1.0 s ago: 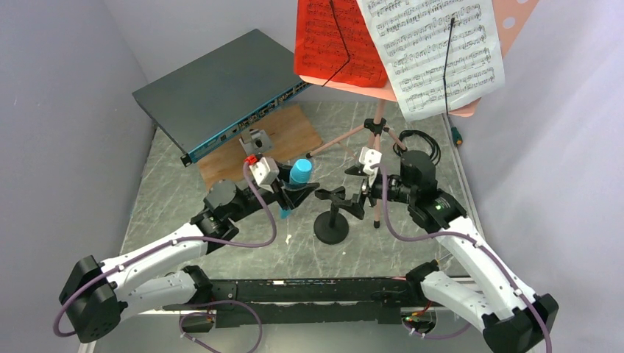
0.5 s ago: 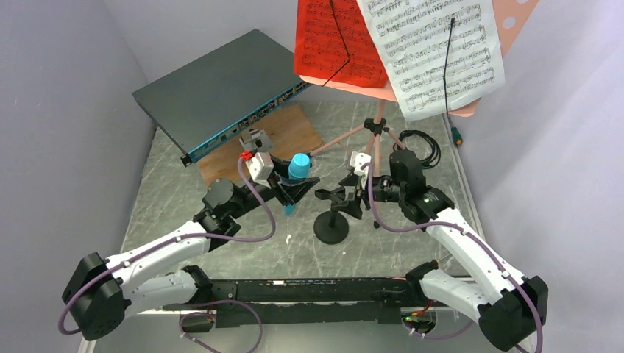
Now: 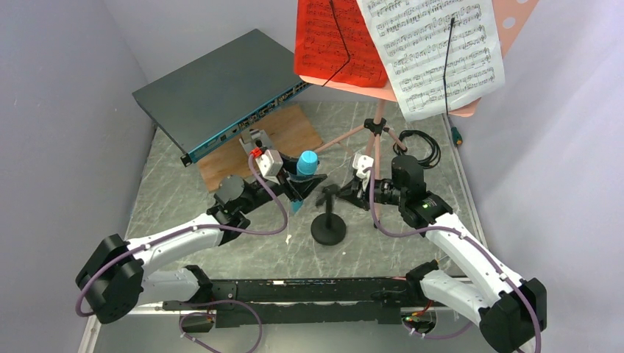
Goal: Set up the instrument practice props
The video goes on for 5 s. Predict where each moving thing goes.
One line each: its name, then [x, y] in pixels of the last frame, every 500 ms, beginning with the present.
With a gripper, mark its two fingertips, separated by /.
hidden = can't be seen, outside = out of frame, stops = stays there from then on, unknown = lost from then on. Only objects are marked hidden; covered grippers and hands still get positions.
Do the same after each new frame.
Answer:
blue toy microphone: [303, 178] [302, 176] [287, 178] [283, 185] [278, 186] [268, 185] [264, 184] [265, 184] [266, 184] [272, 178] [279, 167]
black microphone stand: [329, 218] [319, 214] [318, 217] [318, 217] [316, 217] [316, 209] [317, 203] stops
robot's left gripper: [319, 163]/[326, 174] [320, 158]/[327, 170] [304, 161]/[312, 173] [299, 167]/[307, 177] [294, 169]/[303, 180] [288, 166]/[297, 176] [275, 161]/[286, 170] [280, 162]/[291, 171] [279, 165]/[289, 174] [284, 157]/[295, 166] [291, 142]/[302, 150]
robot's right gripper: [336, 195]/[336, 193] [333, 208]/[340, 187] [331, 202]/[340, 174] [325, 223]/[336, 203] [306, 212]/[314, 197] [304, 176]/[311, 175] [310, 180]/[338, 183] [312, 217]/[337, 201] [324, 193]/[341, 169] [311, 194]/[321, 168] [310, 191]/[318, 169]

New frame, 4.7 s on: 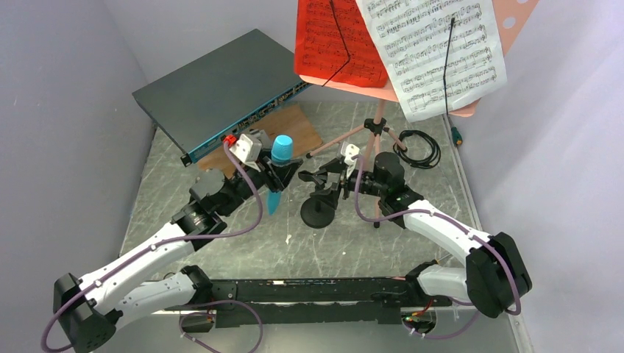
blue toy microphone: [278, 173] [281, 161] [289, 156] [294, 154] stops
robot's left gripper: [290, 150]/[301, 159] [291, 139]/[302, 146] [297, 136]/[308, 145] [306, 135]/[316, 144] [313, 136]/[322, 145] [307, 135]/[327, 153] [290, 136]/[313, 146] [269, 154]/[295, 155] [258, 165]/[285, 167] [255, 168]/[281, 170] [208, 140]/[238, 149]
robot's right gripper: [310, 194]/[319, 169] [312, 188]/[316, 172] [314, 182]/[316, 175] [314, 183]/[316, 174] [314, 182]/[318, 173] [319, 186]/[333, 162] [359, 131]/[390, 118] [355, 57]/[398, 47] [349, 42]/[393, 27] [349, 49]/[397, 35] [420, 97]/[465, 95]

